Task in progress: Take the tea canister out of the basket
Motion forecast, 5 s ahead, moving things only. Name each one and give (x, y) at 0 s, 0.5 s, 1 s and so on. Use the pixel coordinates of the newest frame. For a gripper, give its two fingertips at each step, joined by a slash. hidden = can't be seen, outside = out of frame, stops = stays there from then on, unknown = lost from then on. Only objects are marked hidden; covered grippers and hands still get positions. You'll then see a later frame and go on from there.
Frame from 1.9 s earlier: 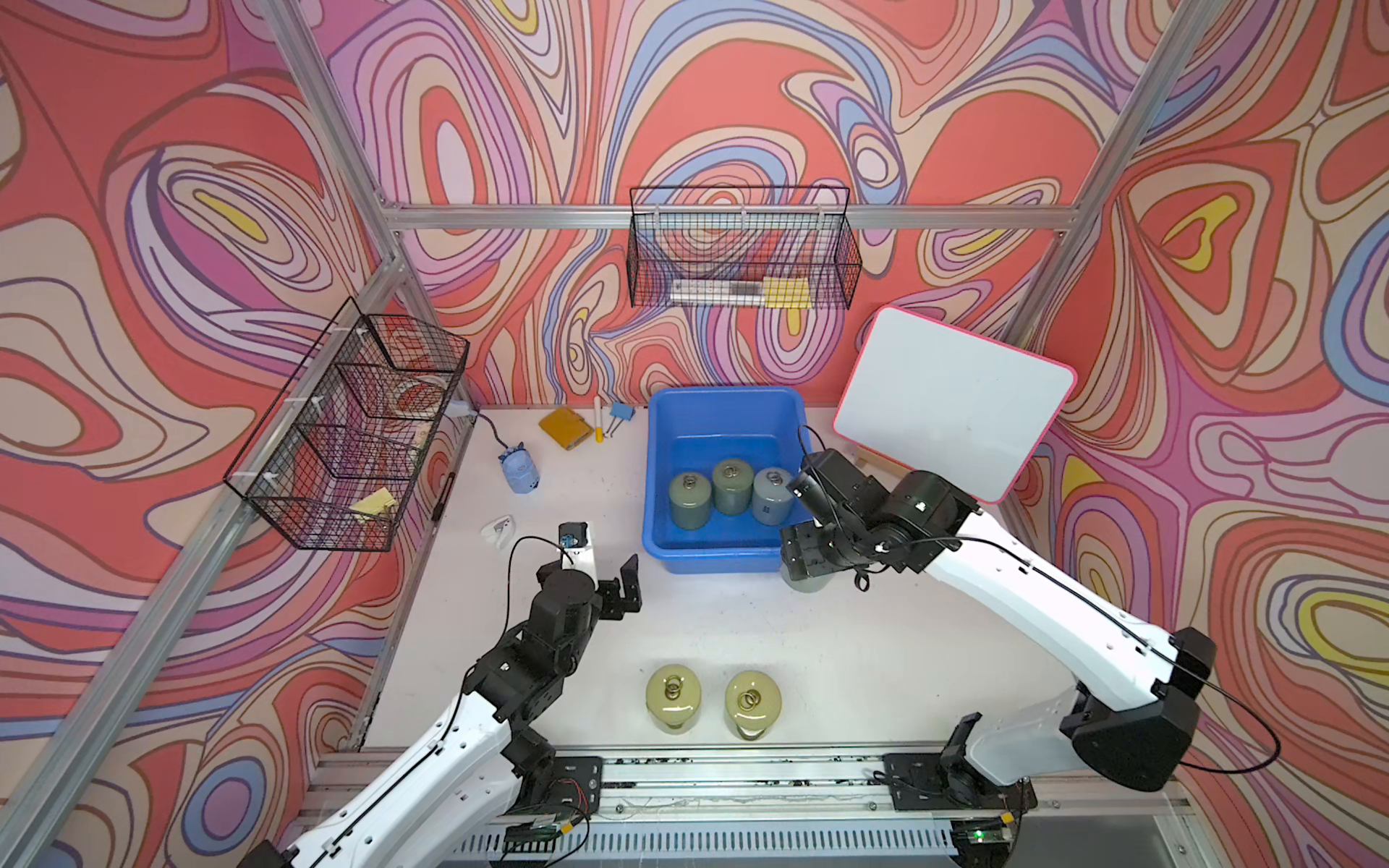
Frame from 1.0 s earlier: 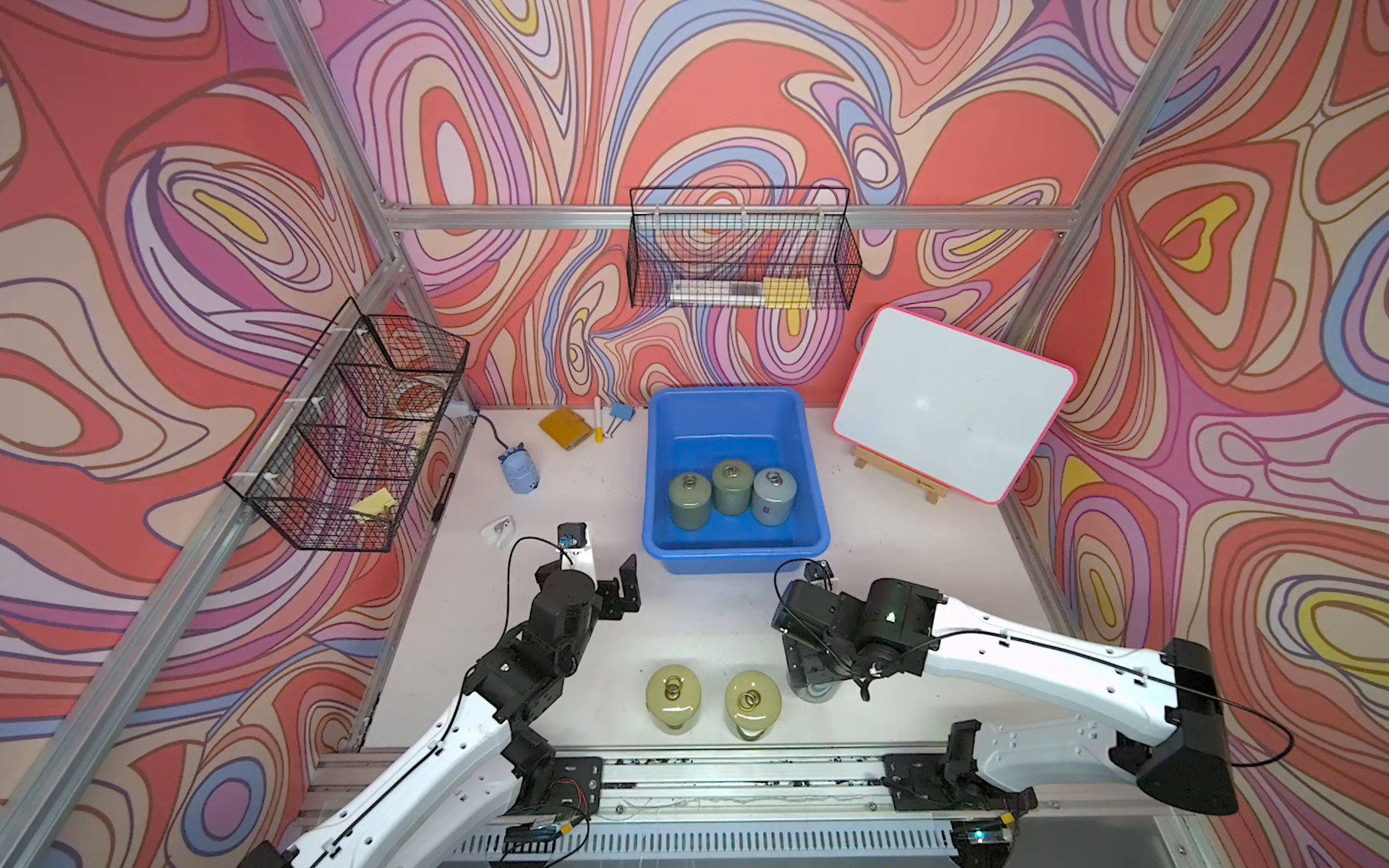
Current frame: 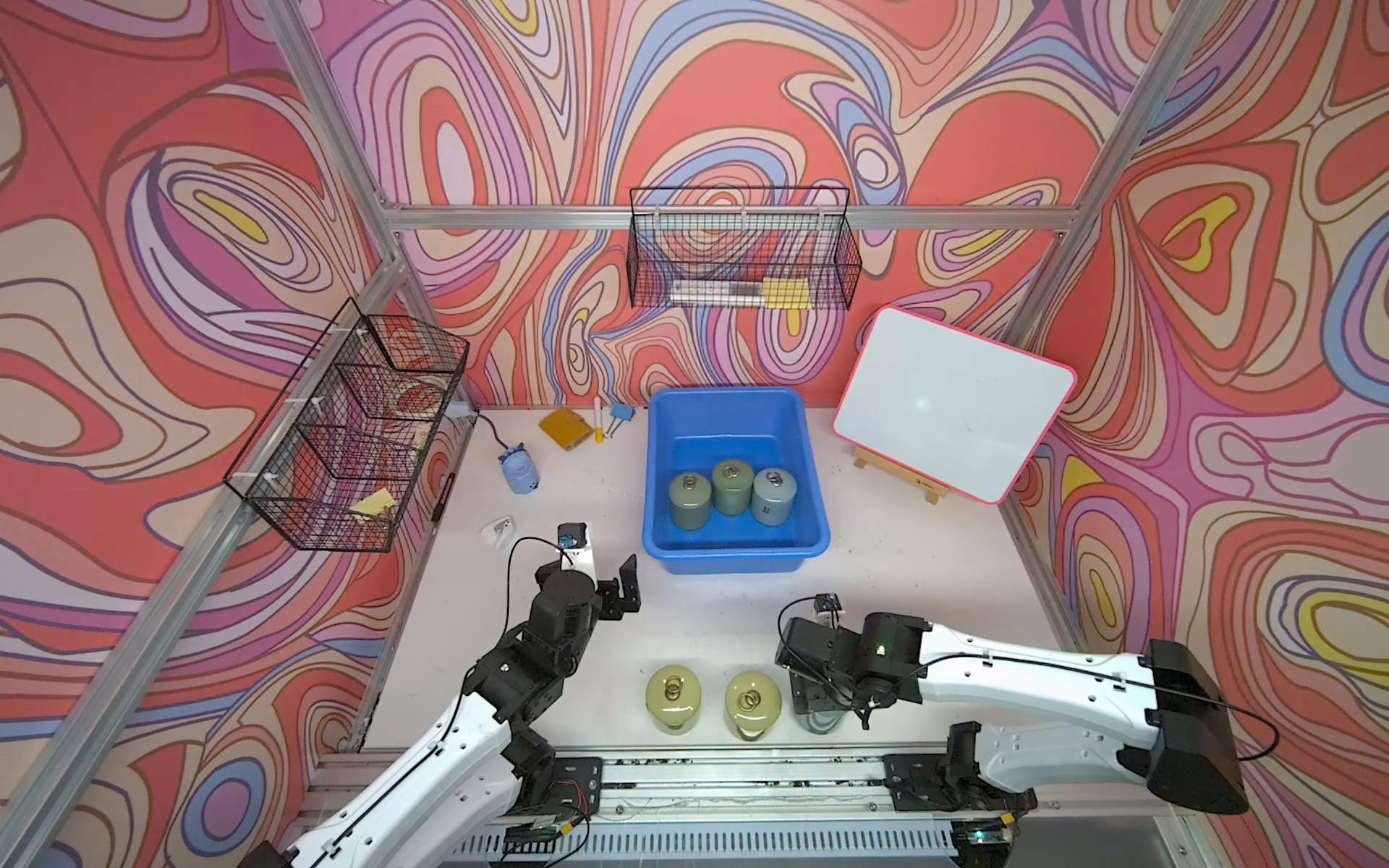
robot's left gripper: (575, 557)/(633, 557) (575, 557)/(633, 557) (575, 557)/(633, 558) (584, 555)/(641, 559) (624, 502)/(681, 511) (669, 477)/(719, 499) (683, 464)/(725, 493) (674, 469)/(712, 499) (675, 471)/(712, 501) (682, 477)/(713, 502) (681, 481)/(712, 506)
robot's right gripper: (799, 690)/(852, 687) (800, 694)/(853, 690) (795, 692)/(857, 690) (794, 638)/(858, 637) (819, 564)/(881, 564) (810, 536)/(868, 526) (814, 526)/(873, 515) stops

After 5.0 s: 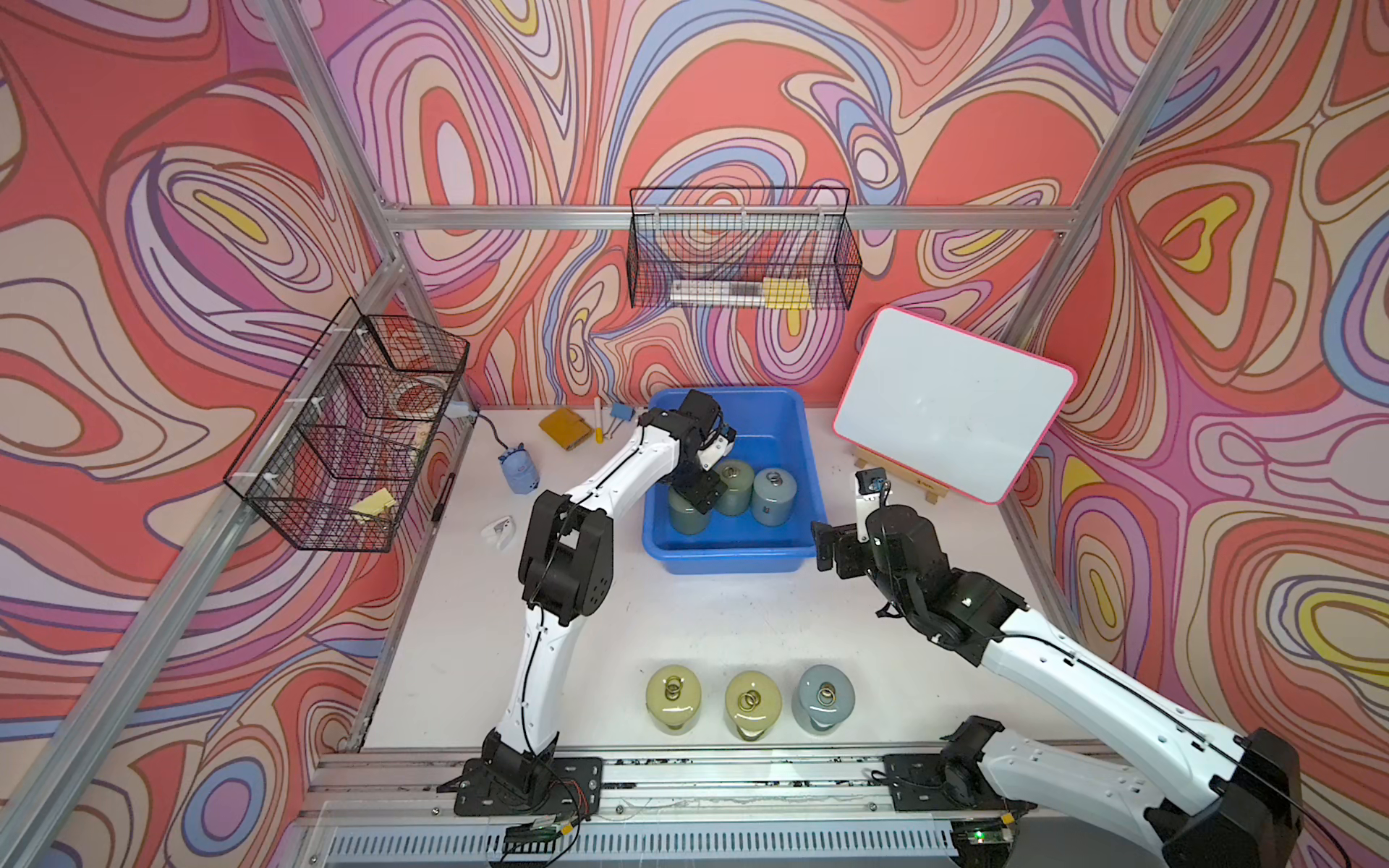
green tea canister: (688, 506) (688, 514) (688, 514) (685, 504) (682, 492) (678, 507) (662, 553) (648, 598) (655, 618) (668, 631) (673, 636)
robot's left gripper: (681, 481)/(712, 506) (678, 490)/(711, 517) (678, 492)/(709, 516) (676, 479)/(710, 502) (668, 465)/(706, 488) (669, 466)/(711, 493) (647, 524)/(692, 553) (627, 573)/(674, 599) (634, 592)/(680, 614) (648, 607)/(693, 628) (655, 613)/(699, 635)

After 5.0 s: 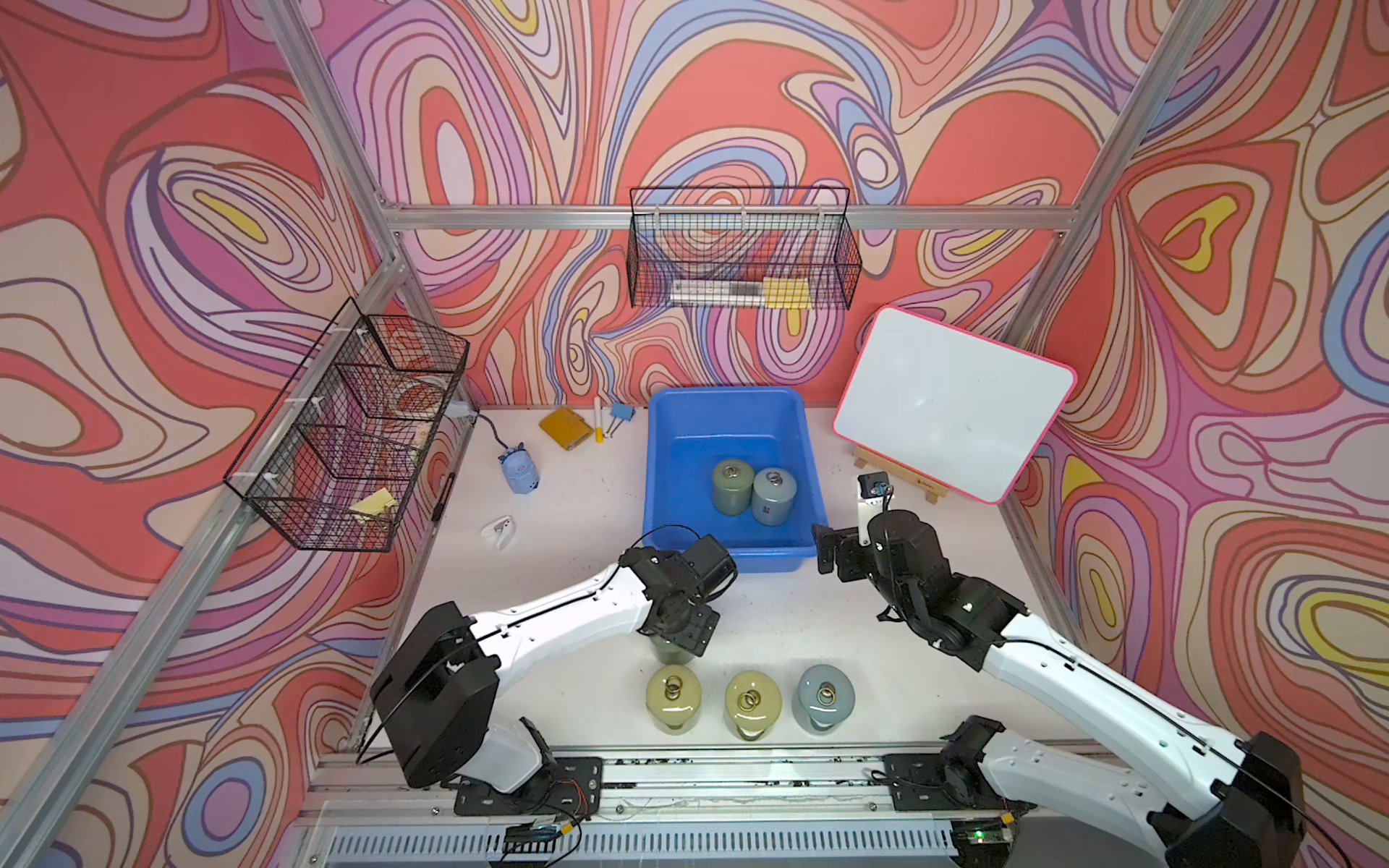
robot's left gripper: (655, 613)/(699, 635) (654, 615)/(704, 639) (658, 596)/(713, 619) (628, 572)/(686, 585) (621, 569)/(676, 583) (614, 563)/(669, 582) stops
robot's right gripper: (816, 527)/(875, 518) (816, 527)/(875, 518) (813, 530)/(871, 519) (777, 525)/(829, 508) (745, 501)/(796, 484) (728, 491)/(775, 471) (722, 477)/(765, 457) (716, 484)/(756, 462) (706, 489)/(743, 469) stops

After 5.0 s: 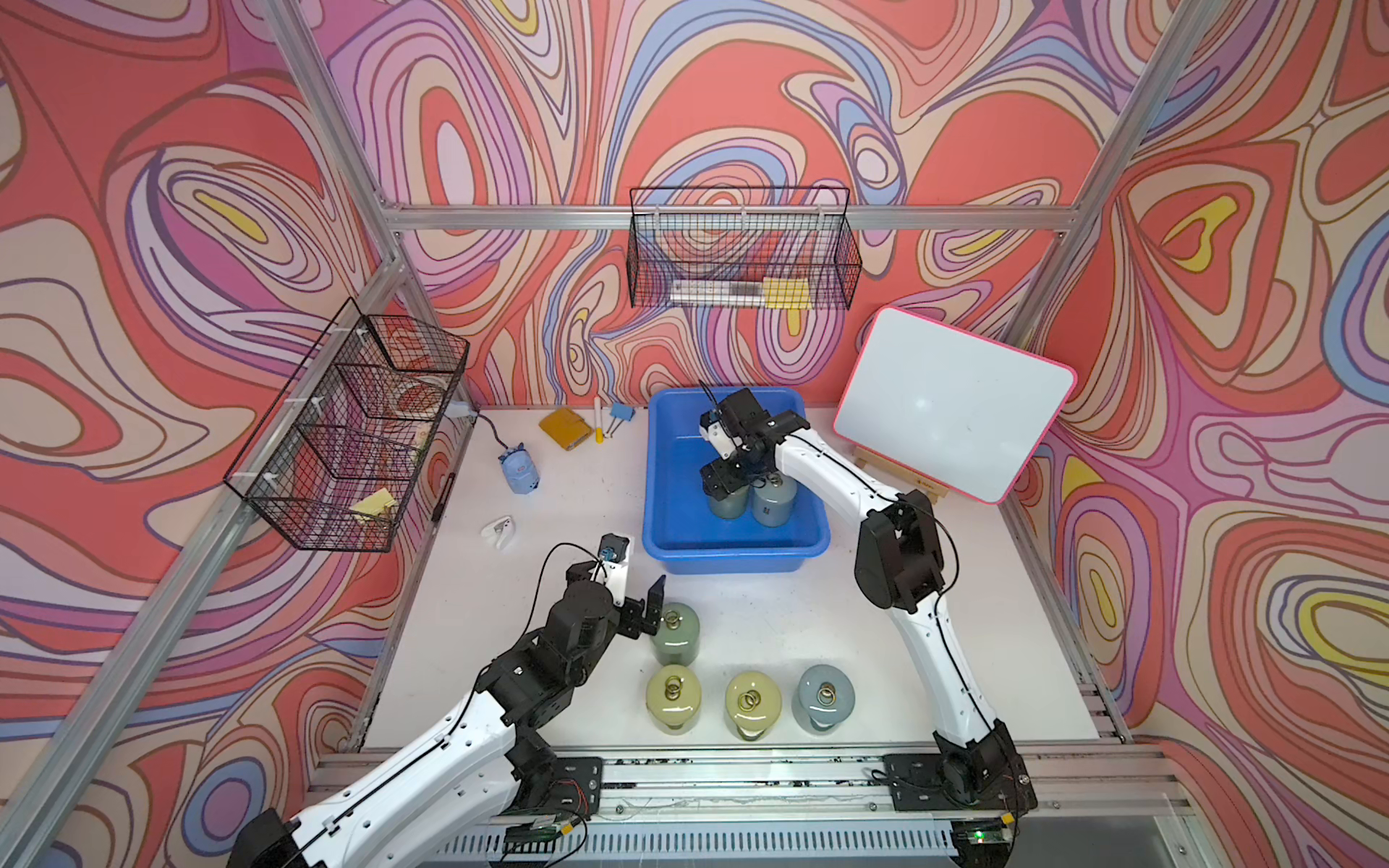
green tea canister: (727, 493) (727, 493) (729, 482) (732, 480) (754, 512) (777, 549) (764, 590) (751, 610) (747, 629) stops
robot's right gripper: (709, 489)/(741, 471) (709, 489)/(742, 472) (708, 474)/(743, 458) (710, 466)/(748, 447) (734, 496)/(775, 472) (752, 542)/(795, 516) (744, 582)/(786, 555) (733, 602)/(775, 577) (725, 623)/(766, 598) (724, 634)/(765, 611) (721, 633)/(763, 612)

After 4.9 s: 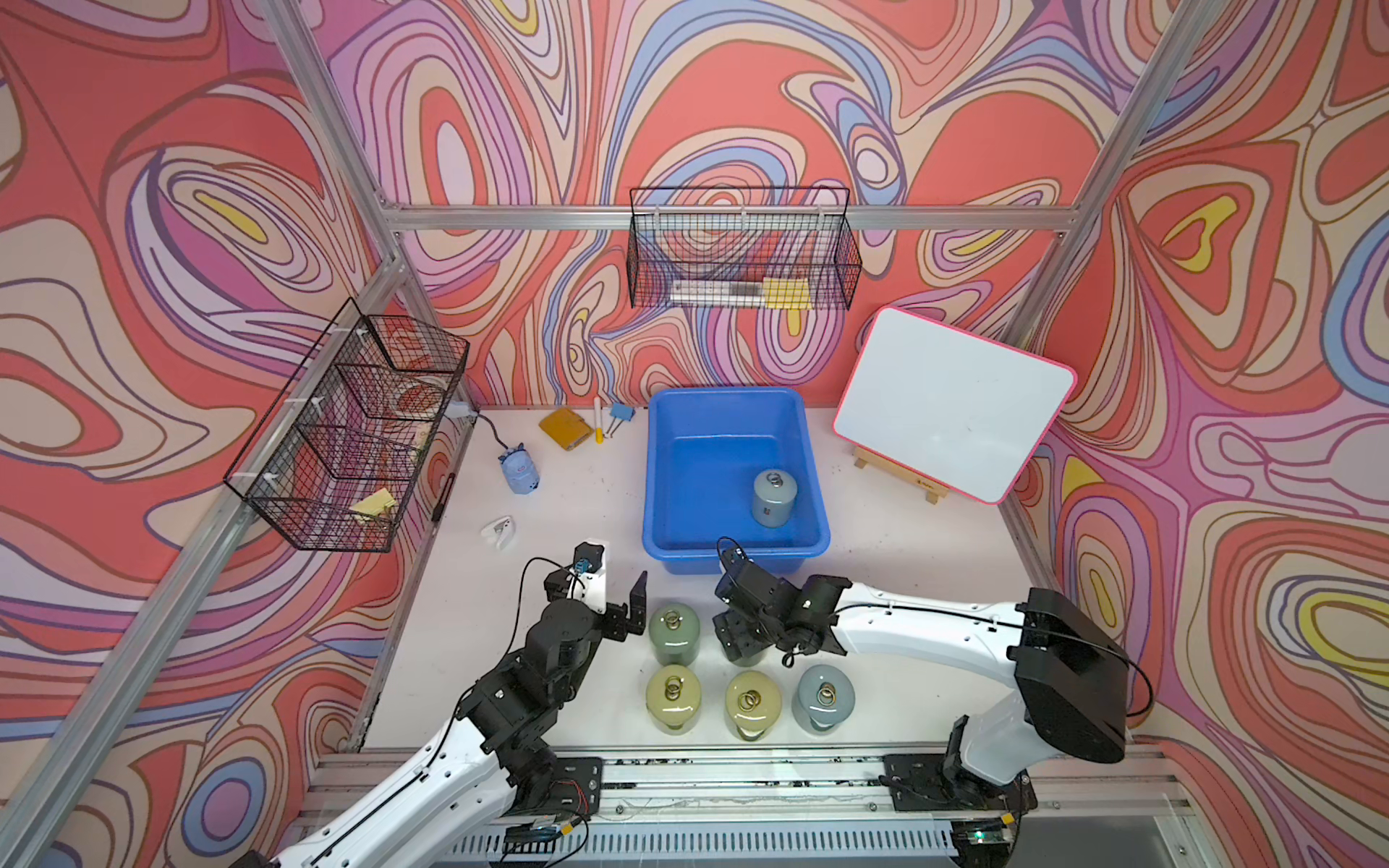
robot's right gripper: (721, 632)/(763, 612) (713, 635)/(763, 611) (718, 585)/(774, 563) (755, 515)/(813, 509) (748, 494)/(801, 493) stops

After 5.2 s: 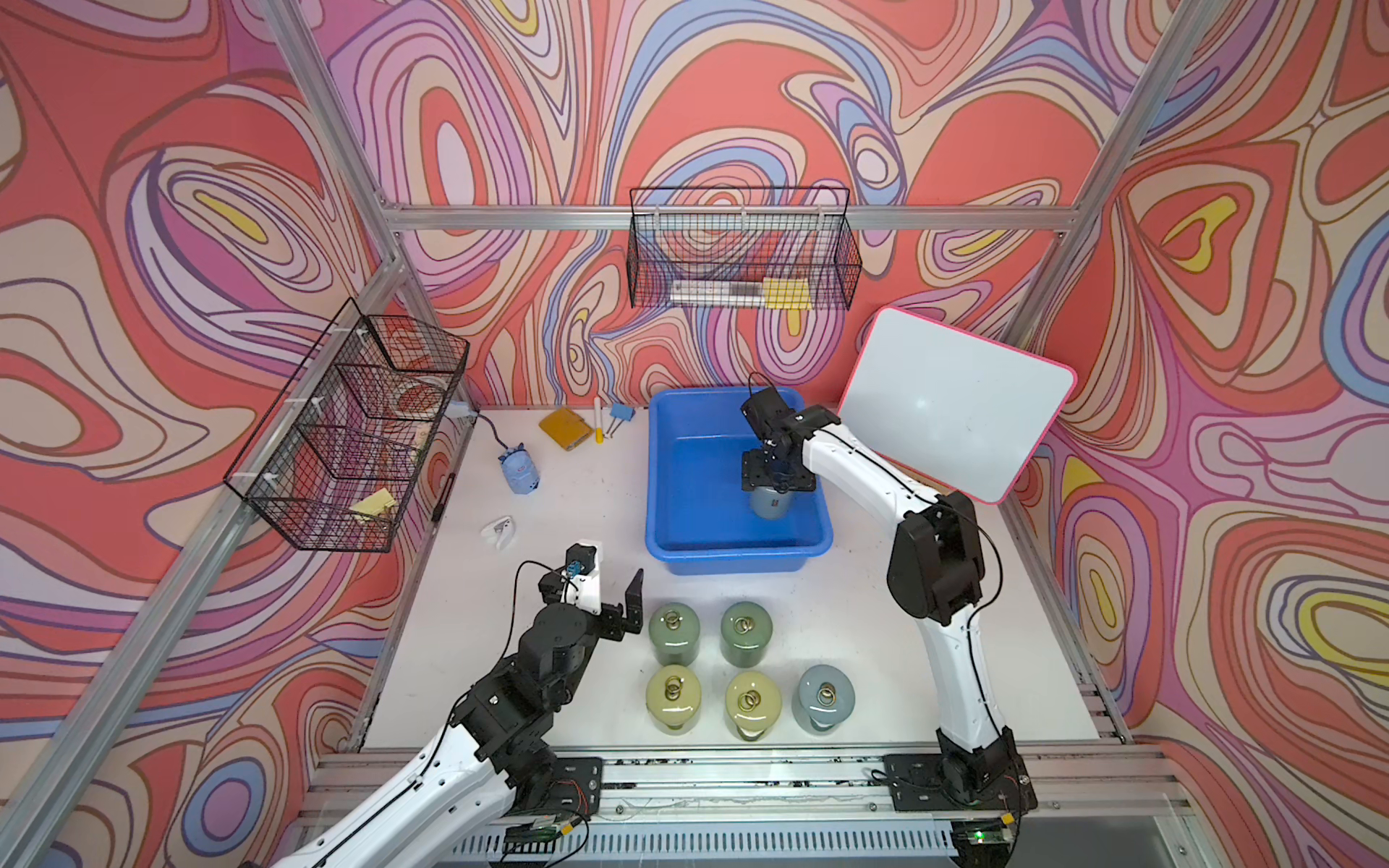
blue-grey tea canister: (770, 493) (790, 488) (821, 524) (844, 558) (834, 583) (824, 608) (815, 624) stops
robot's right gripper: (753, 482)/(795, 483) (764, 452)/(811, 454) (798, 490)/(851, 489) (828, 545)/(884, 544) (814, 583)/(867, 580) (806, 603)/(856, 600) (793, 612)/(841, 610) (790, 616)/(838, 614) (788, 616)/(838, 614) (788, 604)/(845, 603) (814, 567)/(875, 567)

